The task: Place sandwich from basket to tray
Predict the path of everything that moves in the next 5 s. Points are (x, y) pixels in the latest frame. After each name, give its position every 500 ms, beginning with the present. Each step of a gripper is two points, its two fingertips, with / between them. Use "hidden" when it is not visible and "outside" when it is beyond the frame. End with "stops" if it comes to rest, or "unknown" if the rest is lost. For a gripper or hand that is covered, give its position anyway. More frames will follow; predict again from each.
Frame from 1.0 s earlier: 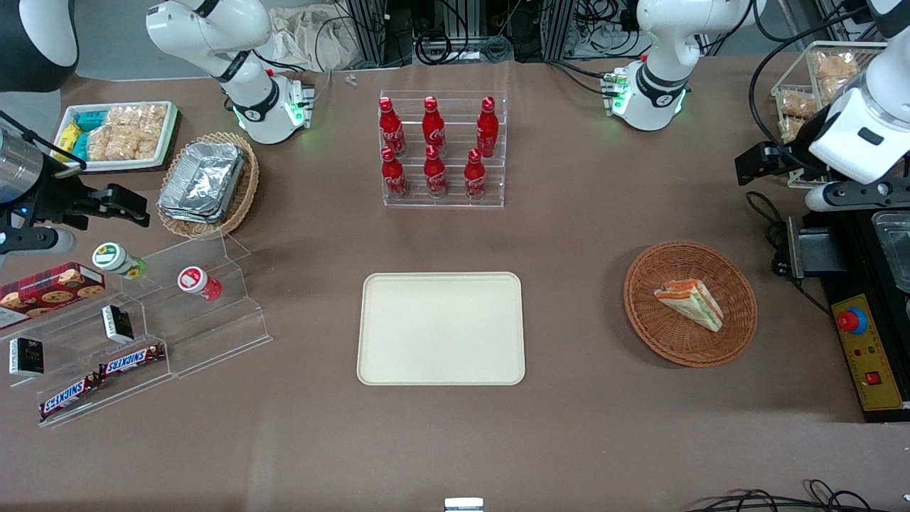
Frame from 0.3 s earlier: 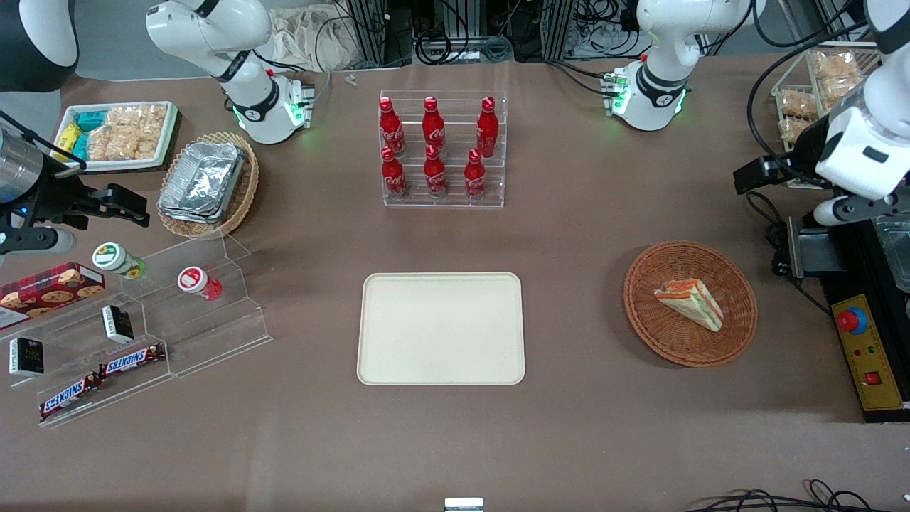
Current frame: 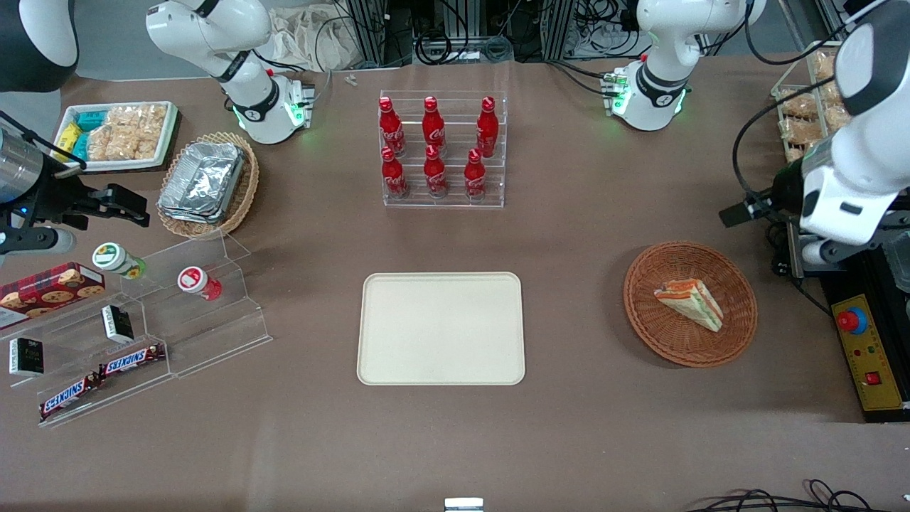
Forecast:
wrapped triangular sandwich: (691, 303) (691, 303) (691, 303) (695, 303) (700, 303) (690, 301) (619, 291) (550, 286) (505, 307) (507, 319) (504, 319)
gripper: (727, 227)/(775, 206) (705, 269)/(737, 241) (695, 302)/(718, 270) (687, 312)/(705, 281) (692, 310)/(701, 294) (710, 303)/(714, 296) (666, 279)/(673, 274) (544, 279)/(552, 278) (497, 300)/(504, 301) (504, 313)/(510, 314) (496, 316)/(520, 318)

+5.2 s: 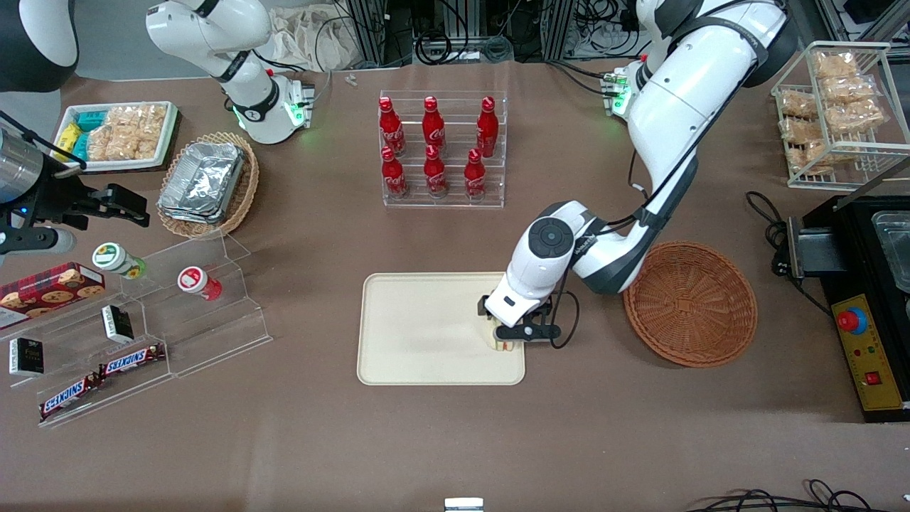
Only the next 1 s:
gripper: (490, 323)/(527, 322) (535, 351)/(577, 342) (580, 325)/(626, 311)

